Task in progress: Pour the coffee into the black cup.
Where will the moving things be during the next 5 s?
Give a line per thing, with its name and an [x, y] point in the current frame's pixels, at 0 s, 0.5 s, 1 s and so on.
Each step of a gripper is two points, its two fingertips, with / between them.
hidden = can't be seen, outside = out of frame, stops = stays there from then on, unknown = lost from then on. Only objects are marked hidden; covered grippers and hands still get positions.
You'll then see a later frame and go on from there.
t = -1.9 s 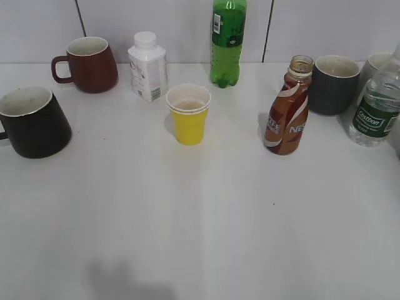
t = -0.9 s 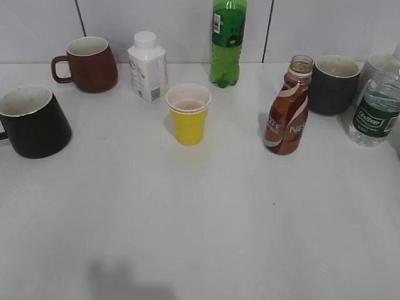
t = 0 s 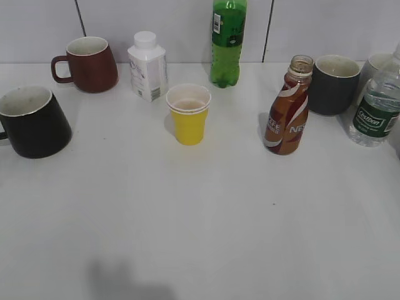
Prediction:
black mug: [34, 122] [34, 122] [34, 122] [34, 122] [34, 122] [34, 122] [34, 121] [36, 119] [45, 119] [53, 119] [76, 125]
robot's left gripper: outside outside outside outside outside outside outside/[1, 117] outside/[9, 116] [7, 108]/[11, 108] [21, 107]/[24, 108] [89, 82]/[90, 83]

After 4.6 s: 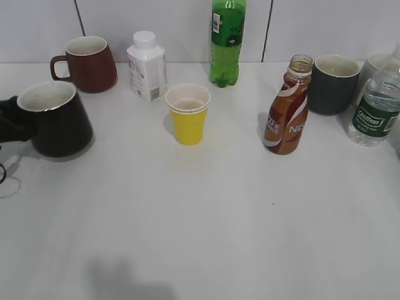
black mug: [55, 119] [82, 127] [109, 135] [130, 141] [130, 139] [130, 139] [130, 139] [130, 139] [130, 139] [150, 135] [183, 129]
brown coffee bottle: [289, 108] [289, 108] [289, 108] [289, 108] [289, 108] [289, 108] [289, 108] [290, 107] [291, 106] [299, 89] [312, 61]
robot's left gripper: [34, 102]/[36, 102] [105, 84]/[107, 85] [136, 107]/[137, 109] [136, 108]/[137, 110] [136, 108]/[137, 109] [136, 108]/[137, 109] [136, 107]/[137, 109] [136, 107]/[137, 109] [136, 107]/[137, 109] [136, 107]/[137, 109] [162, 104]/[163, 106]
robot's right gripper: outside outside outside outside outside [378, 92]/outside [294, 135]/[332, 122] [271, 132]/[305, 123] [261, 124]/[290, 117] [262, 121]/[289, 114] [274, 76]/[304, 56]

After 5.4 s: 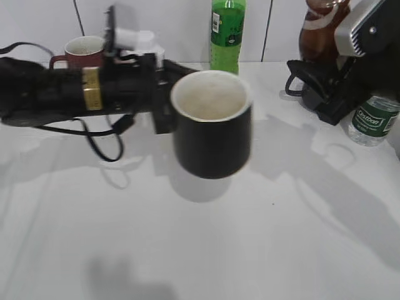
black mug: [210, 124] [248, 128] [251, 128] [250, 130] [249, 140] [248, 142] [246, 149] [246, 151] stops
brown coffee bottle: [323, 39] [321, 42] [316, 43] [316, 51] [316, 53] [314, 51] [312, 45] stops
robot's left gripper: [217, 84]/[218, 87] [256, 85]/[257, 88] [256, 84]/[258, 86] [259, 84]/[260, 86] [260, 95]/[261, 98] [261, 97]/[262, 100] [261, 104]/[262, 106] [264, 103]/[264, 106] stops
robot's right gripper: [293, 64]/[324, 31] [299, 63]/[320, 18] [304, 60]/[316, 12] [306, 61]/[312, 13] [306, 62]/[311, 15] [305, 58]/[309, 10] [300, 49]/outside stops

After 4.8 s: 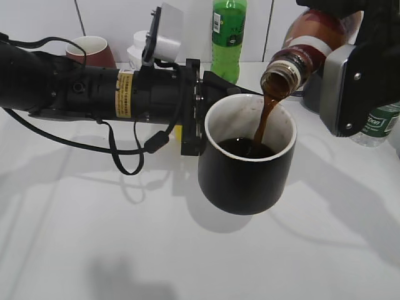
black mug: [246, 154] [246, 154] [246, 153] [244, 156] [243, 159] [248, 141] [225, 109] [181, 65] [108, 58] [71, 75] [66, 91]
brown coffee bottle: [312, 47] [312, 47] [312, 47] [313, 47] [313, 47] [313, 35] [316, 26] [321, 18] [321, 16] [319, 11] [320, 9]
robot's left gripper: [264, 105]/[264, 108] [264, 106]/[264, 108] [263, 107]/[264, 110] [263, 112]/[264, 115] [263, 114]/[263, 117] [262, 99]/[263, 101] [250, 84]/[251, 87] [188, 30]/[189, 31] [101, 26]/[103, 28] [46, 51]/[49, 52] [36, 74]/[38, 75]
robot's right gripper: [302, 48]/outside [302, 46]/outside [302, 45]/outside [302, 44]/outside [303, 44]/outside [299, 45]/outside [289, 43]/outside [287, 39]/[320, 9] [287, 39]/[321, 8] [285, 33]/[319, 2] [286, 29]/outside

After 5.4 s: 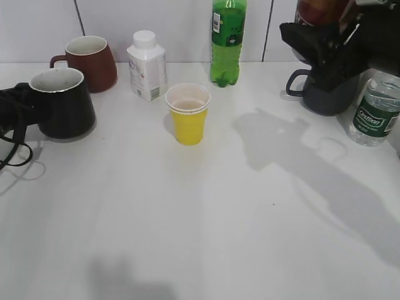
brown coffee bottle: [321, 7] [322, 6] [323, 6] [328, 2] [308, 46] [286, 83] [279, 98] [277, 100] stops
robot's left gripper: [32, 87]/[34, 87] [37, 89]/[40, 90] [32, 92]/[47, 93] [19, 111]/[36, 112] [7, 116]/[24, 116] [9, 82]/[27, 86] [5, 76]/[24, 80] [5, 76]/[24, 80] [9, 77]/[27, 81] [30, 95]/[47, 97] [27, 130]/[46, 127]
robot's right gripper: [286, 29]/outside [287, 28]/outside [287, 26]/outside [297, 18]/[334, 2] [277, 67]/[308, 58] [254, 102]/[280, 94] [251, 116]/[276, 108] [251, 119]/[276, 110] [254, 131]/[285, 121] [271, 140]/[304, 129] [306, 129]/[342, 119]

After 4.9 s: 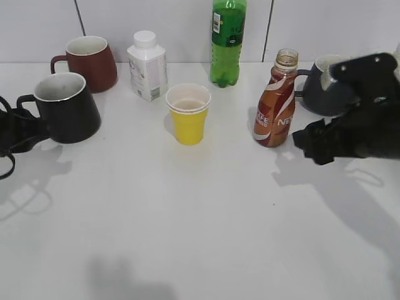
robot's left gripper: [30, 131]/[48, 129] [4, 108]/[27, 106] outside outside stops
robot's right gripper: [296, 140]/[330, 129] [341, 94]/[384, 89] outside outside stops

